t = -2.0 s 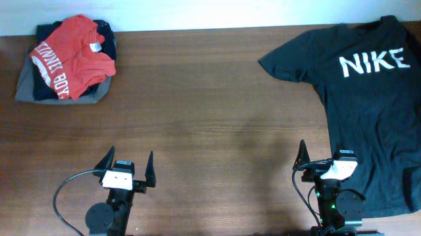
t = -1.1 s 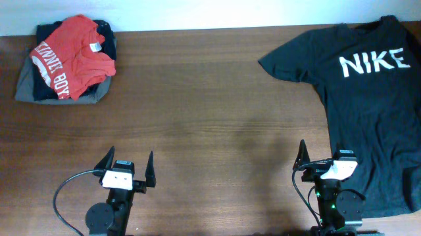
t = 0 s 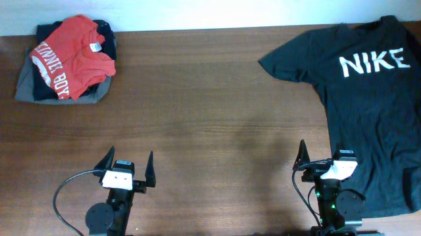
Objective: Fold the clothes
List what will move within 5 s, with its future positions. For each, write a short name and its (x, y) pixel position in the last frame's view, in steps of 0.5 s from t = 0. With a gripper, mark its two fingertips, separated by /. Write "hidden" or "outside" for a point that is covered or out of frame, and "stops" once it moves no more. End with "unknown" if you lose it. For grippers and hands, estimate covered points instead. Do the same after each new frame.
robot's right gripper: (303, 141)/(337, 143) (303, 141)/(337, 143) (311, 134)/(349, 131) (331, 108)/(378, 104) (283, 10)/(315, 1) outside (288, 11)/(321, 10) (267, 23)/(297, 22) (268, 55)/(297, 51) (262, 79)/(288, 71) (265, 80)/(291, 72)

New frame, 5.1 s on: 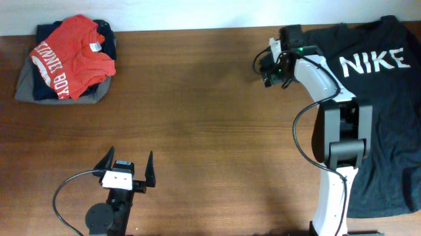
robot's right gripper: (268, 77)/(294, 69) (274, 72)/(300, 66) (271, 71)/(297, 70) (269, 77)/(295, 78) (267, 80)/(293, 80) (272, 81)/(293, 79) (283, 72)/(284, 72) (276, 57)/(293, 55) (274, 73)/(290, 71) (282, 74)/(282, 74) (279, 48)/(279, 48)

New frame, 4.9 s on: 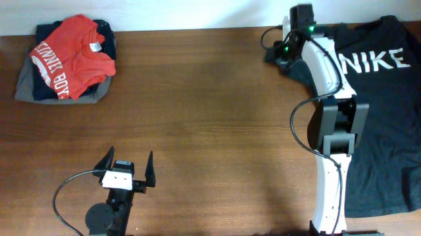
dark NIKE T-shirt: (370, 110) (338, 111) (312, 112) (276, 117) (268, 118) (268, 118) (263, 123) (238, 131) stops
robot's right gripper: (280, 55)/(281, 55) (225, 55)/(225, 55) (186, 64)/(187, 64) (148, 90)/(149, 90) (156, 95)/(156, 94) (158, 98)/(158, 98) (132, 126)/(132, 126) (119, 143)/(119, 143) (140, 108)/(165, 94) (231, 68)/(254, 70) (265, 48)/(300, 57)

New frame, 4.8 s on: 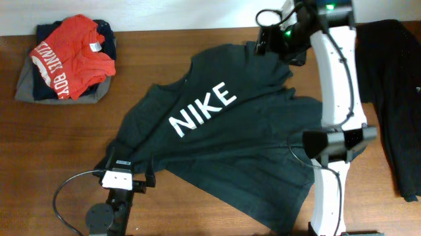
robot's right gripper: (253, 52)/(280, 60) (299, 79)/(338, 97) (312, 145)/(345, 174) (298, 172)/(327, 200) (302, 178)/(328, 208) (287, 191)/(310, 221) (279, 192)/(302, 220) (278, 195)/(302, 219) (273, 192)/(292, 212) (282, 194)/(287, 200) (315, 159)/(316, 160)

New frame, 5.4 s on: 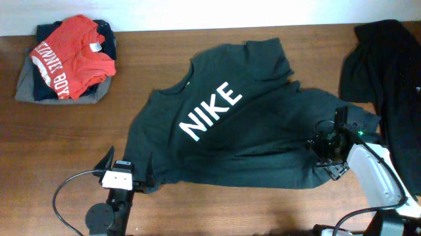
robot's left gripper: (112, 148)/(148, 152) (112, 148)/(148, 152) (113, 143)/(149, 149) (103, 141)/(139, 137) (113, 173)/(142, 157) (123, 191)/(148, 170) (126, 195)/(148, 171) stops
robot's right gripper: (309, 149)/(327, 169) (302, 147)/(322, 170) (299, 146)/(320, 168) (298, 144)/(319, 166) (298, 143)/(319, 166) (298, 145)/(319, 167) (298, 145)/(319, 168) (298, 147)/(319, 171) (298, 148)/(320, 171) (300, 148)/(321, 172) (301, 152)/(323, 175)

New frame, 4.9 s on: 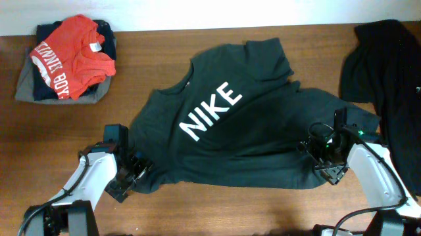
dark NIKE T-shirt: (244, 124) (244, 124) (244, 124) (244, 124) (244, 124) (244, 124) (244, 123) (243, 123) (236, 112) (227, 109) (204, 106)
robot's left gripper: (127, 195)/(147, 170) (127, 194)/(147, 170) (127, 194)/(146, 169) (126, 193)/(146, 168) (125, 192)/(145, 168) (128, 186)/(139, 172) (131, 187)/(140, 176) (138, 184)/(138, 184) (120, 148)/(120, 148) (93, 130)/(93, 130) (53, 112)/(53, 112)
robot's right gripper: (300, 150)/(322, 174) (304, 160)/(325, 185) (304, 169)/(323, 196) (303, 170)/(321, 197) (307, 171)/(318, 188) (313, 175)/(314, 175) (314, 173)/(314, 173) (315, 170)/(315, 170) (328, 135)/(328, 136) (326, 106)/(326, 107) (341, 87)/(341, 87)

